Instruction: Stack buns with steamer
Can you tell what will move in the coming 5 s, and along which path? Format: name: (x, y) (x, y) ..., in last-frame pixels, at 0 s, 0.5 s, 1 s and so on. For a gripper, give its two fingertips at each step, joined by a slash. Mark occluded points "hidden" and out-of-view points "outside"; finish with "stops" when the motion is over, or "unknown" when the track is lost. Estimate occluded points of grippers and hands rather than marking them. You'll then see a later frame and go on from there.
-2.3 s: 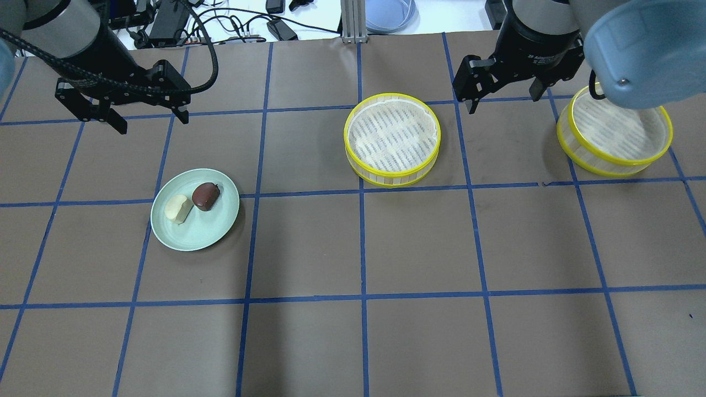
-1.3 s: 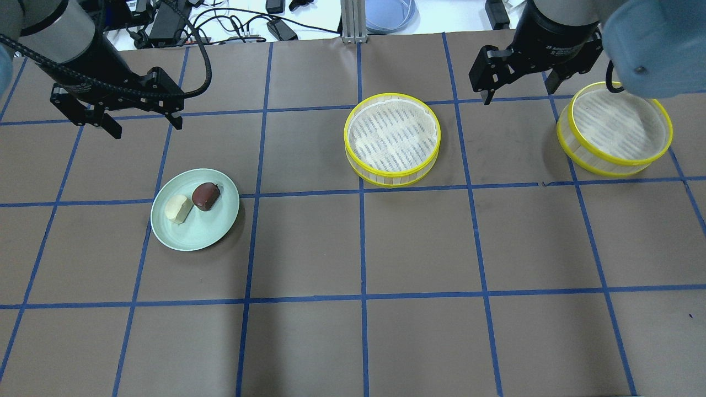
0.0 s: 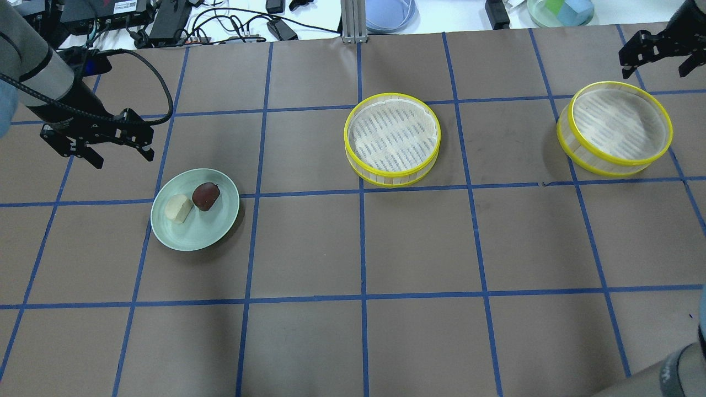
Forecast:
white bun: (178, 208) (178, 208) (178, 208) (178, 208) (178, 208) (178, 208) (168, 176) (193, 131) (281, 108) (339, 115) (360, 129)
yellow-rimmed steamer basket: (614, 129) (614, 129) (614, 129) (614, 129) (614, 129) (614, 129) (617, 133) (623, 127) (629, 116) (627, 110) (619, 105)
robot's left gripper: (103, 165)/(151, 158) (125, 179)/(165, 178) (142, 195)/(175, 199) (151, 205)/(182, 208) (157, 202)/(185, 204) (168, 205)/(186, 207) (166, 181)/(170, 181) (189, 128)/(193, 127) (274, 101)/(277, 100) (340, 110)/(342, 108) (355, 126)/(358, 124)
robot's right gripper: (626, 73)/(679, 72) (651, 88)/(695, 82) (660, 107)/(699, 101) (650, 119)/(685, 114) (649, 123)/(676, 119) (653, 126)/(668, 124) (660, 125)/(663, 125) (667, 119)/(670, 118) (675, 108)/(679, 108) (676, 102)/(680, 102) (667, 96)/(671, 96)

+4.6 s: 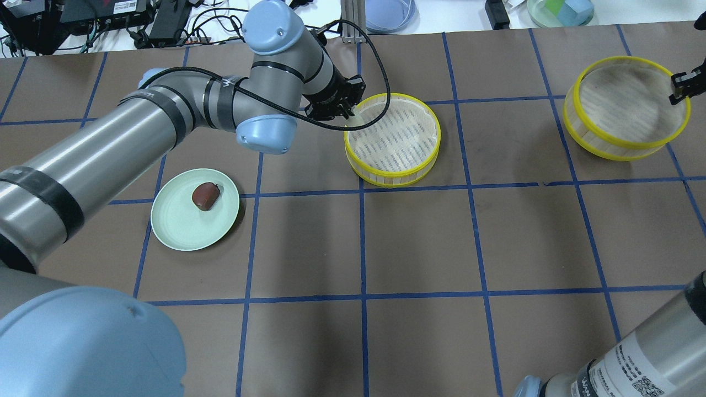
white bun: (354, 118) (360, 132) (358, 138) (357, 139) (357, 139) (357, 139) (357, 139) hidden hidden hidden hidden
brown bun: (205, 196) (205, 196) (205, 196) (205, 196) (205, 196) (205, 196) (205, 196) (205, 196) (202, 187) (198, 178) (192, 165)
yellow-rimmed steamer basket: (627, 108) (618, 104) (620, 98) (603, 87) (544, 81) (449, 89) (409, 112) (398, 124) stops
robot's left gripper: (348, 115)/(350, 114) (355, 130)/(362, 126) (348, 138)/(374, 121) (345, 129)/(379, 107) (268, 114)/(307, 103) (189, 134)/(228, 133) (181, 170)/(216, 177) (189, 189)/(220, 197) (197, 200)/(220, 207) (202, 193)/(209, 194) (191, 169)/(197, 169)
robot's right gripper: (674, 100)/(678, 99) (665, 95)/(669, 94) (668, 88)/(673, 87) (666, 78)/(671, 77) (598, 78)/(603, 78) (502, 87)/(506, 87) (461, 110)/(465, 110) (447, 124)/(451, 124) (444, 120)/(448, 120) stops

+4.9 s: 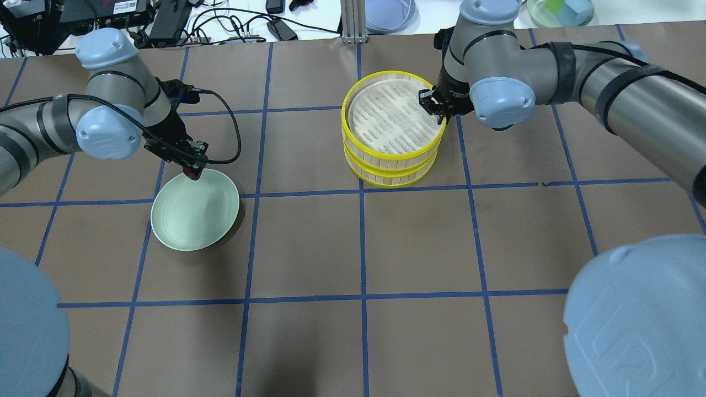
brown bun: (193, 168) (183, 152) (178, 135) (191, 118) (242, 104) (292, 90) (335, 93) (367, 103) (375, 104) (396, 123) (410, 134)
robot's left gripper: (192, 172)/(198, 173) (182, 154)/(187, 154) (176, 137)/(181, 136) (183, 122)/(188, 121) (207, 107)/(212, 106) (285, 91)/(290, 89) (339, 90)/(343, 87) (364, 108)/(368, 104) (359, 117)/(375, 101) (337, 115)/(369, 86) (300, 104)/(334, 76)
robot's right gripper: (441, 121)/(444, 121) (440, 123)/(444, 123) (438, 124)/(445, 124) (429, 113)/(460, 114) (441, 105)/(488, 106) (478, 111)/(539, 111) (486, 115)/(551, 115) (485, 133)/(550, 132) stops

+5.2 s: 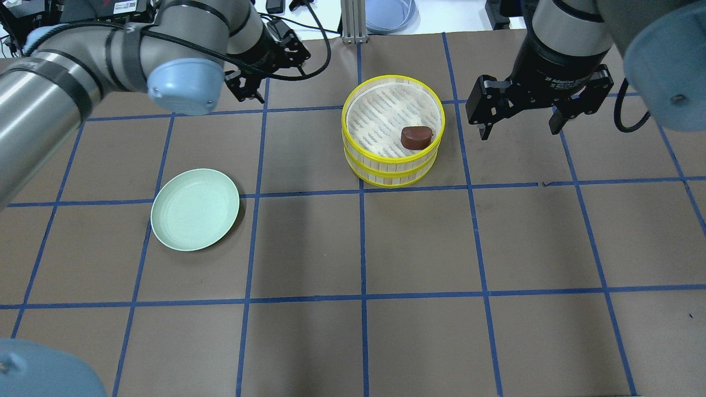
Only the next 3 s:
robot's left gripper: (266, 99)/(303, 75) (175, 98)/(220, 83) (129, 108)/(184, 99) (122, 113)/(180, 105) (123, 121)/(181, 114) (123, 124)/(181, 117) (124, 127)/(182, 120)
robot's right gripper: (485, 134)/(548, 130) (484, 124)/(547, 120) stops

